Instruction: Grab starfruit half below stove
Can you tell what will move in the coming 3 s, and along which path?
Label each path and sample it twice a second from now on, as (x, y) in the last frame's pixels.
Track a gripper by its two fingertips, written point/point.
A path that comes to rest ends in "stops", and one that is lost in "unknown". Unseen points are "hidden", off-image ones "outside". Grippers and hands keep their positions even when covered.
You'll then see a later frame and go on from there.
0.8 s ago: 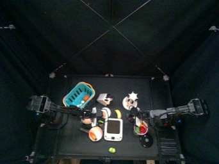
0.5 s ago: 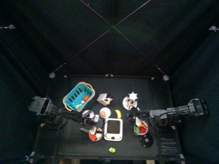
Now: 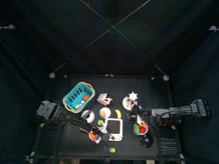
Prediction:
robot's left gripper: (112, 135)/(108, 143) (112, 138)/(106, 143) (111, 146)/(104, 149) (114, 149)/(106, 150) (115, 151)/(108, 151) (116, 152)/(109, 153) (116, 153)/(109, 154)

